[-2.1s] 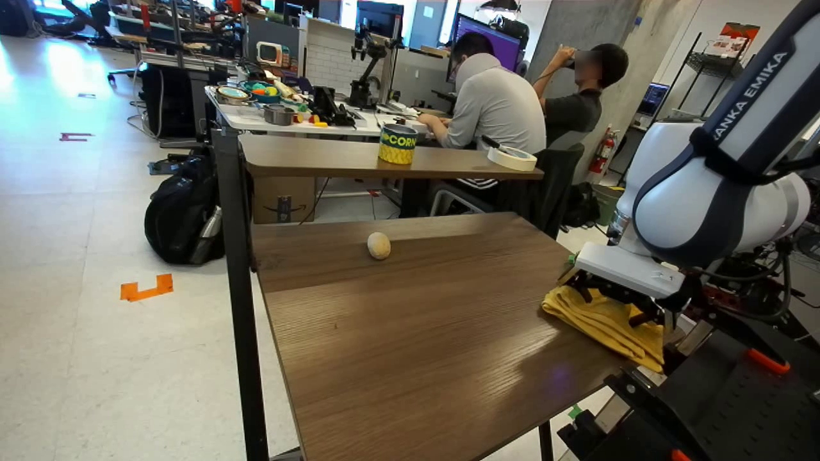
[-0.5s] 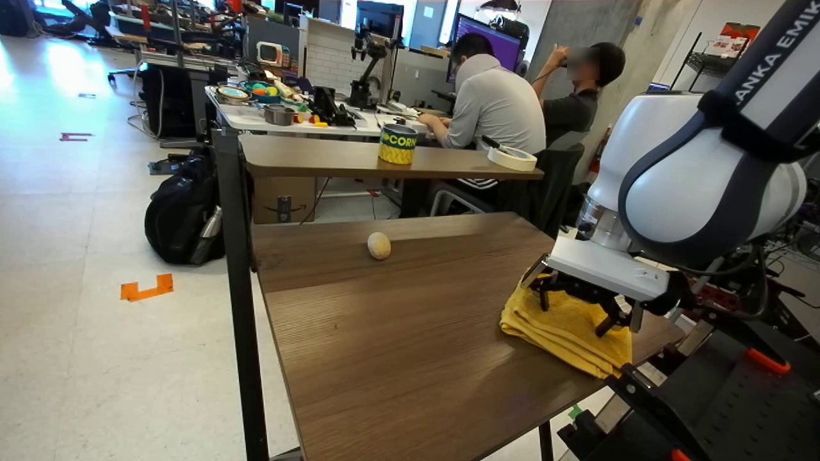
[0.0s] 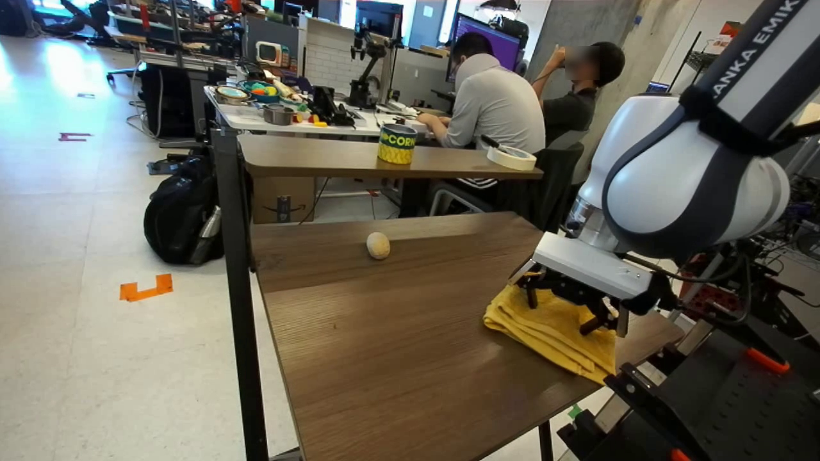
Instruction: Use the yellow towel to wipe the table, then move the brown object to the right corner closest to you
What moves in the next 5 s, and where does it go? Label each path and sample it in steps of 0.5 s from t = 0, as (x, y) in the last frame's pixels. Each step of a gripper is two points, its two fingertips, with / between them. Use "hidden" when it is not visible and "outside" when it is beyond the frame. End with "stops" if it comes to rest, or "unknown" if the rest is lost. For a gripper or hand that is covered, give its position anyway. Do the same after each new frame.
yellow towel: (555, 327) (474, 351) (409, 365) (469, 285) (425, 309) (380, 361) (472, 297) (491, 302) (475, 347) (469, 355) (451, 341)
gripper: (582, 340)/(528, 315) (502, 385)/(440, 356) (449, 374)/(389, 342) (498, 304)/(461, 272) (456, 328)/(411, 294) (420, 371)/(361, 337) (503, 316)/(461, 285) (517, 318)/(472, 292) (501, 364)/(441, 347) (500, 364)/(439, 348) (467, 323)/(410, 297)

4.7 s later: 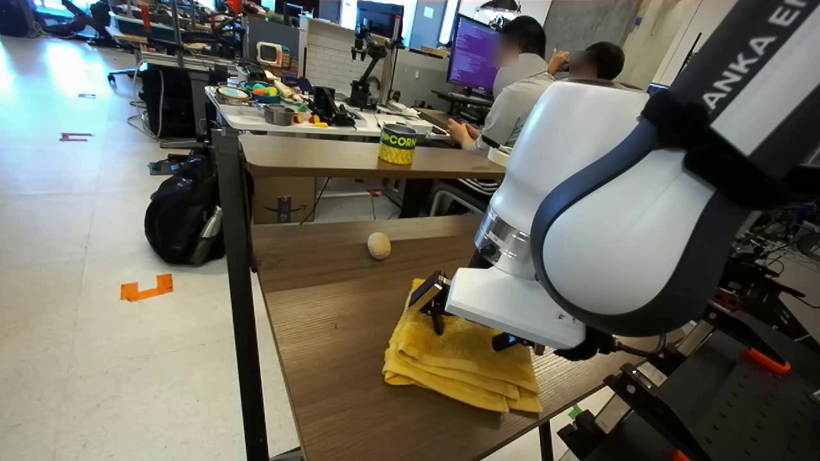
yellow towel: (461, 348) (442, 335) (433, 329) stops
gripper: (493, 357)/(433, 339) (442, 281)/(388, 245) (418, 214)/(374, 175) (406, 221)/(359, 193) (409, 233)/(361, 210) (400, 248)/(354, 224) (387, 263)/(354, 245) (379, 243)/(370, 238) (478, 248)/(473, 243) (577, 270)/(572, 264) (614, 270)/(609, 265)

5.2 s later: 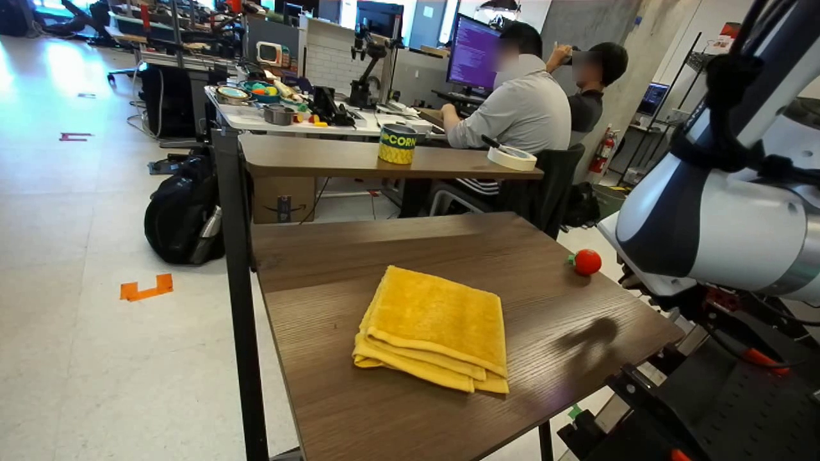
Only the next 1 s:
gripper: (628, 288)/(623, 282) (637, 304)/(619, 284) (642, 304)/(604, 261)

